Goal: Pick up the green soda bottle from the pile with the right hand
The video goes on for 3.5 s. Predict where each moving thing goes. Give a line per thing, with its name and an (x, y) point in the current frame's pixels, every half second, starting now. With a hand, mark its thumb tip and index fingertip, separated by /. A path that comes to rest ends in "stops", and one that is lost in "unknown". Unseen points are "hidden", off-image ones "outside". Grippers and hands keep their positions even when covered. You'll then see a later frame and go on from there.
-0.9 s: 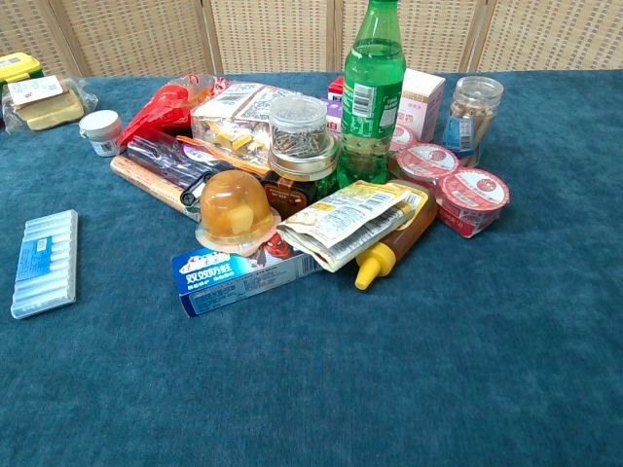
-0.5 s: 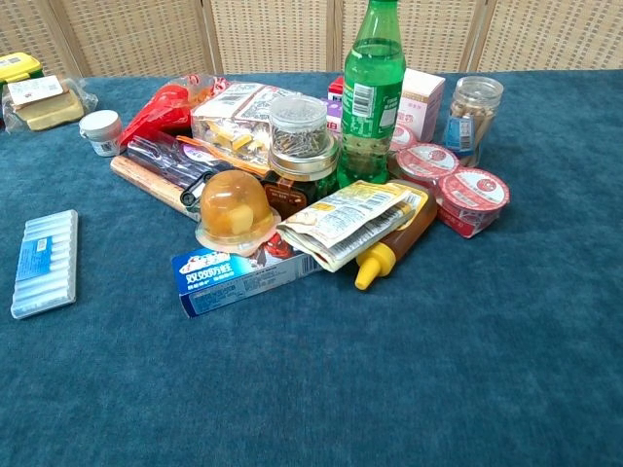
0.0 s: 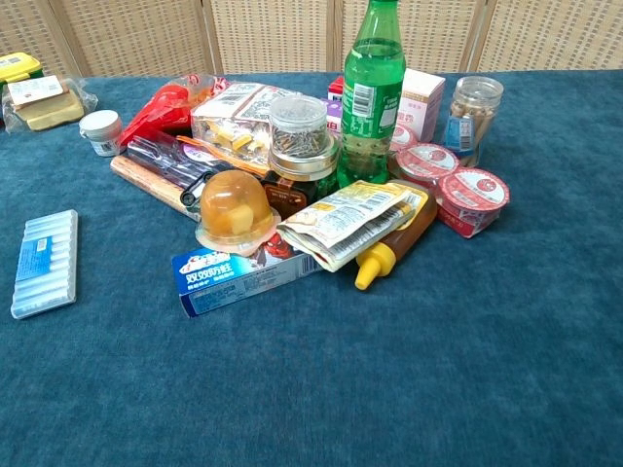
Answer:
green soda bottle: (372, 97) (372, 97) (372, 97) (372, 97) (372, 97) (379, 100) (385, 83) (387, 54)
yellow and white packet: (346, 223) (346, 223) (346, 223) (346, 223) (346, 223) (348, 240) (348, 263) (347, 280)
right robot hand: outside (518, 126)/(530, 11) (443, 114)/(458, 18) (382, 119)/(398, 28) (350, 114)/(368, 32) (341, 104)/(359, 52) (338, 70)/(358, 39) (341, 27)/(364, 0)

